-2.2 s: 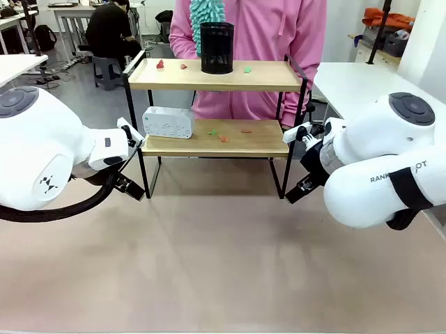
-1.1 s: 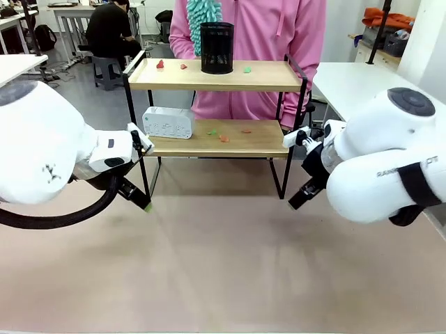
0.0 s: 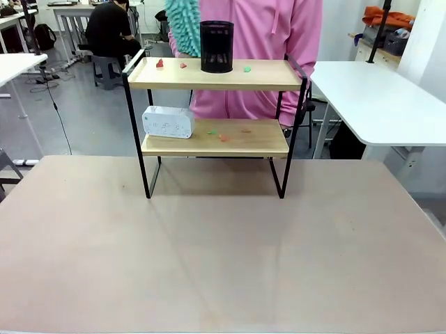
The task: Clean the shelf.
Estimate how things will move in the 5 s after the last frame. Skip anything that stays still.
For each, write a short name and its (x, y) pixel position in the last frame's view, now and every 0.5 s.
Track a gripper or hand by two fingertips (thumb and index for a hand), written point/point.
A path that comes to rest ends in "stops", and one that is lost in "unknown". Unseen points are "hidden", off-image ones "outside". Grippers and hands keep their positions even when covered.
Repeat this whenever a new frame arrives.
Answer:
turquoise microfiber duster: (183, 13) (110, 40) (98, 65) (95, 75) (93, 75) (92, 74) (92, 74) stops
hand on the left: outside (141, 37)/(132, 46) (131, 48)/(122, 59) (122, 57)/(113, 68) (121, 56)/(112, 68) (121, 56)/(111, 68) (121, 55)/(111, 67) (121, 54)/(111, 66) (121, 54)/(111, 66) (121, 54)/(111, 66) (118, 63)/(116, 77)
robot's left gripper: outside outside outside outside outside outside (29, 72)/(34, 107) (61, 63)/(70, 100) (67, 65)/(77, 103) (73, 76)/(78, 94) (77, 76)/(80, 92)

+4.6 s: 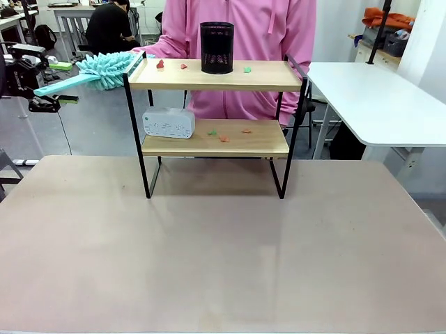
turquoise microfiber duster: (95, 72) (94, 71) (93, 69) (87, 66) (61, 54) (35, 43) (14, 33) (15, 32) (48, 95) (39, 160) (38, 176)
black mesh pen holder: (217, 47) (217, 47) (217, 47) (217, 47) (217, 47) (217, 47) (217, 47) (217, 47) (218, 26) (222, 11) (217, 8)
hand on the left: (121, 54)/(111, 66) (118, 65)/(117, 80) (114, 76)/(122, 93) (111, 85)/(127, 104) outside outside outside outside outside outside outside
hand on the right: outside outside outside outside outside outside outside (213, 30)/(228, 25) (213, 15)/(245, 0) (217, 7)/(231, 0) (211, 6)/(219, 2)
robot's left gripper: (77, 81)/(79, 89) (78, 78)/(80, 90) (78, 82)/(79, 86) (54, 75)/(56, 81) outside outside outside outside outside outside outside

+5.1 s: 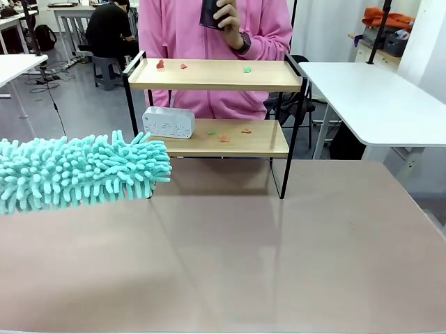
turquoise microfiber duster: (38, 177) (38, 177) (96, 60) (108, 32) (103, 29) (85, 3) (105, 29) (118, 46) (130, 60) (153, 64) (179, 62)
black mesh pen holder: (216, 8) (214, 8) (223, 8) (243, 7) (255, 6) stops
larger red paper scrap: (160, 64) (160, 64) (160, 64) (160, 64) (160, 64) (160, 64) (160, 64) (160, 64) (169, 64) (190, 65) (219, 66)
smaller red paper scrap: (183, 66) (183, 66) (183, 66) (183, 66) (183, 66) (183, 66) (183, 66) (183, 66) (185, 66) (195, 66) (218, 66)
hand on the right: (209, 6)/(217, 3) (207, 6)/(213, 3) (216, 6)/(223, 2) (236, 5)/(244, 1) (249, 4)/(257, 1) (249, 4)/(258, 1) (249, 5)/(258, 2) stops
robot's left gripper: outside outside (22, 81)/(26, 86) (52, 51)/(54, 56) (53, 50)/(55, 55) (61, 21)/(58, 25) (89, 53)/(84, 55) (104, 73)/(98, 74) (115, 85)/(109, 85) (141, 85)/(136, 86) (167, 83)/(162, 83)

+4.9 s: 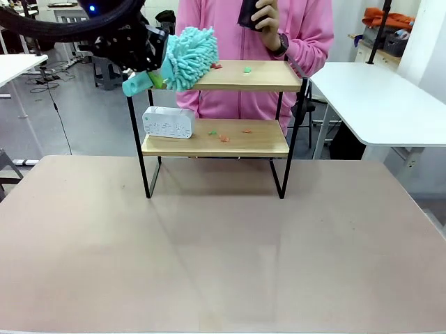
turquoise microfiber duster: (174, 62) (199, 61) (201, 74) (198, 82) (178, 71) (88, 32) (48, 114) (30, 146) (25, 138) stops
black mesh pen holder: (254, 8) (254, 8) (253, 8) (253, 9) (251, 10) (249, 12) (243, 10) (231, 28) (224, 45) stops
larger red paper scrap: (213, 65) (243, 70) (256, 122) (267, 176) (270, 240) (271, 253) stops
smaller red paper scrap: (218, 66) hidden hidden hidden (245, 220) stops
green paper scrap: (247, 70) (251, 70) (257, 121) (260, 168) (244, 197) (240, 203) stops
hand on the right: (247, 6)/(256, 5) (247, 6)/(256, 5) (247, 7)/(255, 6) (246, 8)/(255, 7) (244, 9)/(253, 8) (241, 11)/(248, 11) (236, 9)/(243, 7) (226, 19)/(243, 3) (223, 26)/(246, 1) (204, 55)/(213, 41) (169, 104)/(157, 109)
robot's left gripper: (161, 84)/(156, 84) (177, 85)/(173, 85) (167, 85)/(164, 84) (139, 103)/(138, 102) (119, 88)/(119, 87) (24, 53)/(24, 54) outside outside outside stops

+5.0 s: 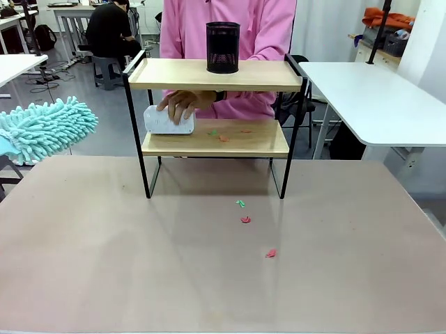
turquoise microfiber duster: (25, 138) (25, 135) (17, 114) (16, 98) (14, 82) (17, 92) (49, 159) (85, 159) (121, 160) (146, 153) (153, 143)
white power strip: (169, 120) (200, 39) (217, 2) (219, 4) (221, 6) (246, 7) (262, 6) (268, 7) (274, 8) (280, 8) (287, 9)
hand on the right: (169, 104)/(157, 109) (199, 34)/(196, 36) (213, 3)/(209, 8) (216, 4)/(215, 11) (219, 4)/(220, 13) (244, 4)/(246, 13) (261, 3)/(263, 10) (267, 3)/(270, 11) (274, 4)/(277, 12) (280, 4)/(285, 13) (287, 4)/(291, 14)
robot's left gripper: outside outside outside outside outside outside outside (80, 209)/(77, 209) (122, 196)/(118, 196) (119, 179)/(114, 179) (144, 175)/(139, 175)

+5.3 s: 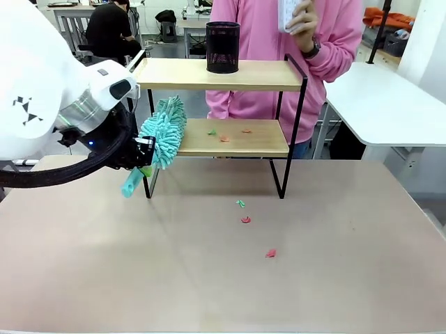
turquoise microfiber duster: (157, 143) (172, 142) (198, 141) (222, 141) (222, 143) (214, 157) (188, 159) (137, 115) (29, 66) (20, 116) (16, 98)
white power strip: (290, 9) (286, 8) (282, 7) (283, 7) (285, 7) (287, 7) (282, 7) (274, 7) (266, 8) (263, 8) hidden
green paper scrap: (213, 131) (213, 131) (225, 132) (252, 132) (264, 136) (275, 163) (267, 200) stops
crumpled orange paper scrap: (224, 138) (224, 138) (232, 139) (251, 142) (257, 147) (260, 175) (259, 213) stops
thin orange paper scrap: (246, 131) (246, 131) (249, 131) (256, 131) (268, 136) (278, 165) (265, 205) stops
hand on the right: (289, 5)/(293, 14) (285, 4)/(288, 12) (281, 3)/(283, 12) (282, 4)/(285, 12) (284, 4)/(287, 12) (286, 4)/(289, 12) (281, 4)/(284, 12) (273, 4)/(275, 13) (265, 4)/(267, 13) (258, 10)/(260, 19) (240, 37)/(239, 46)
robot's left gripper: (150, 173)/(145, 173) (164, 171)/(159, 171) (194, 166)/(190, 166) (209, 168)/(205, 167) (198, 170)/(195, 168) (176, 178)/(174, 176) (141, 187)/(140, 184) (86, 159)/(86, 156) outside outside outside

